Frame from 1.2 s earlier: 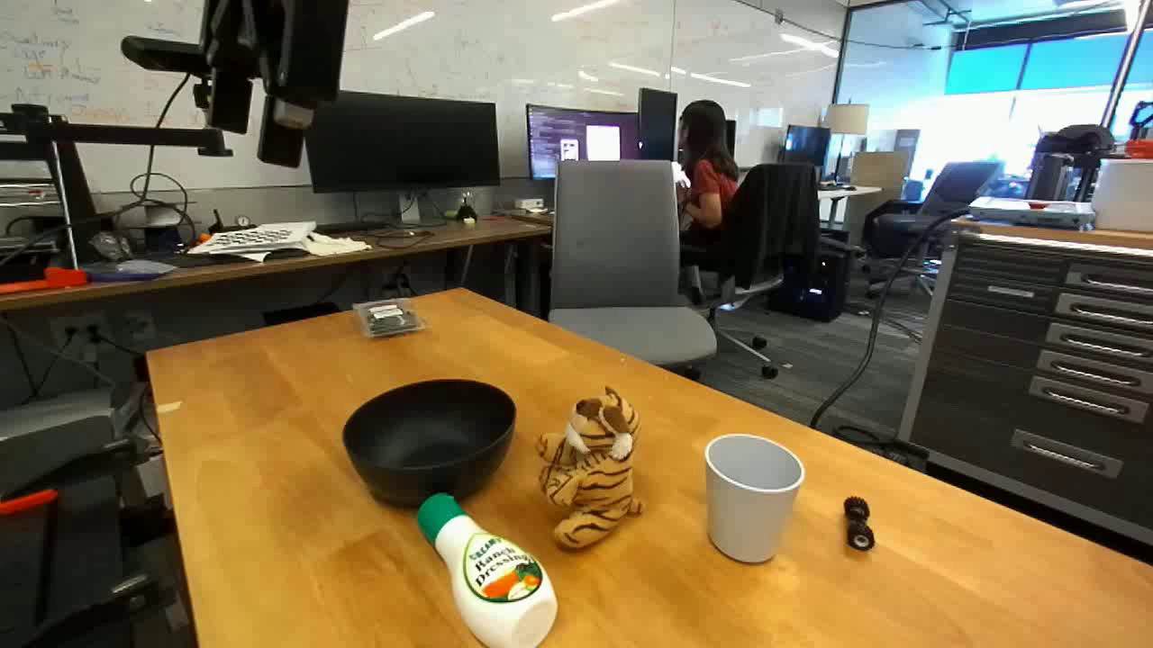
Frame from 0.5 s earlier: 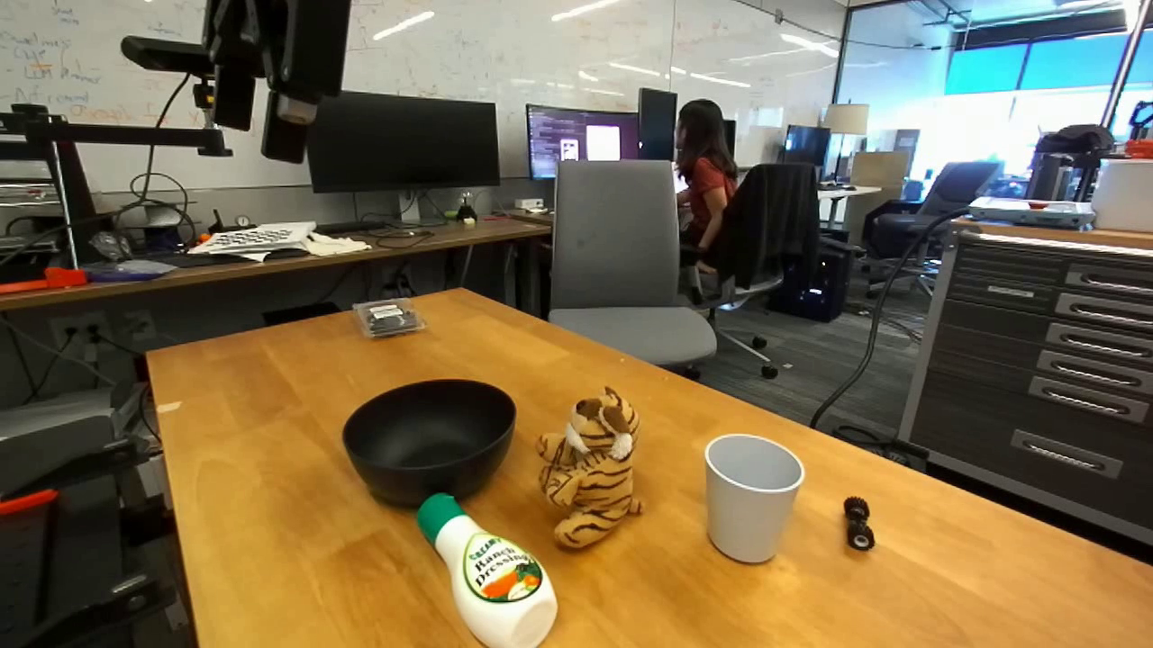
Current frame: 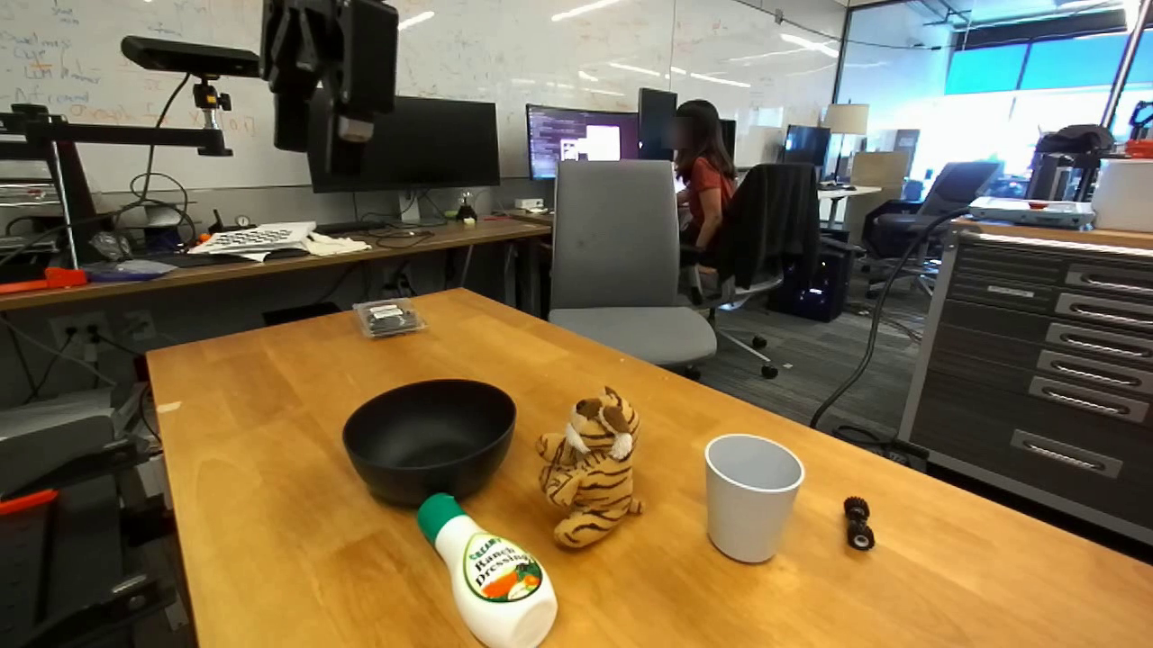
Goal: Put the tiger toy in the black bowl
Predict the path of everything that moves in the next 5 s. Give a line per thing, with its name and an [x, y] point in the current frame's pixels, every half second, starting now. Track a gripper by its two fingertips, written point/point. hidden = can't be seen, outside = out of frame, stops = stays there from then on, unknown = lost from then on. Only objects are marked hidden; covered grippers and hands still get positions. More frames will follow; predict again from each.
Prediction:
plush tiger toy: [591, 470] [591, 470] [591, 470] [591, 470] [591, 470] [591, 470] [591, 470] [592, 473] [594, 468] [604, 415] [588, 328]
gripper: [345, 176]/[294, 153] [448, 197]/[395, 181] [542, 210]/[487, 199] [601, 258]/[543, 242] [610, 323]/[553, 297] [605, 383]/[549, 347] [607, 441]/[553, 396] [594, 449]/[566, 424] [585, 437]/[577, 430] [593, 400]/[585, 394] [580, 295]/[571, 292]

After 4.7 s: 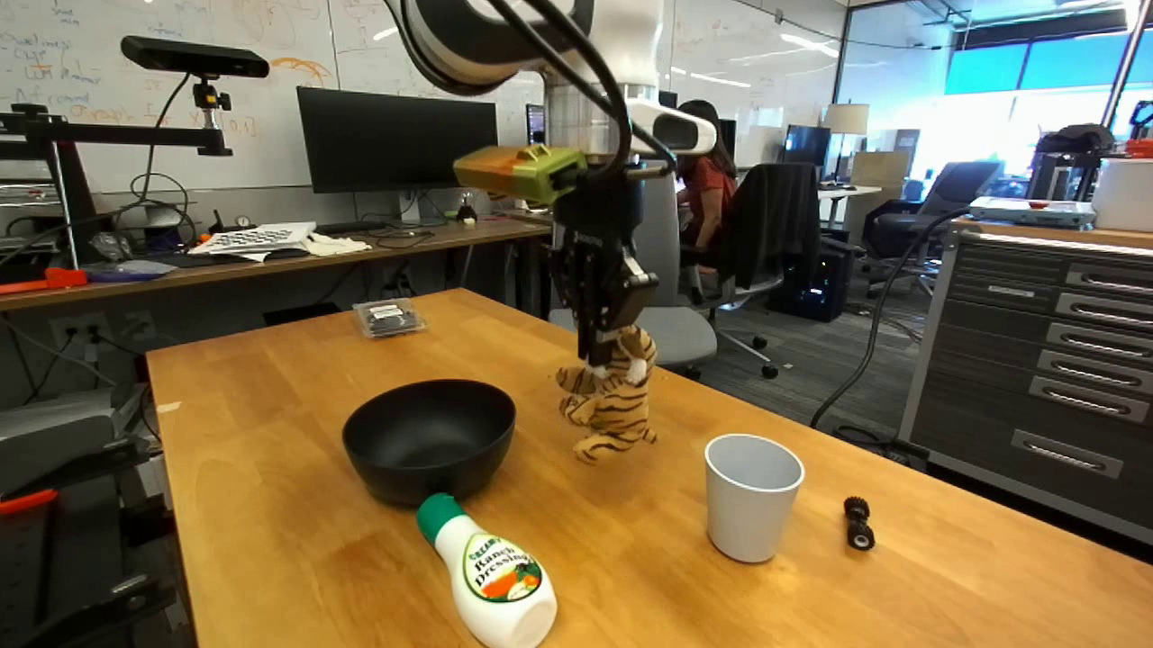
plush tiger toy: [609, 392] [565, 312] [481, 316] [428, 361] [433, 385] [438, 408] [440, 418] stops
gripper: [599, 366]/[591, 361] [556, 275]/[548, 272] [458, 284]/[451, 281] [413, 329]/[405, 325] [418, 355]/[409, 351] [428, 384]/[418, 381] [439, 401]/[416, 394] [465, 388]/[405, 371] [457, 353]/[390, 334] [402, 324]/[340, 298] [369, 296]/[309, 268]

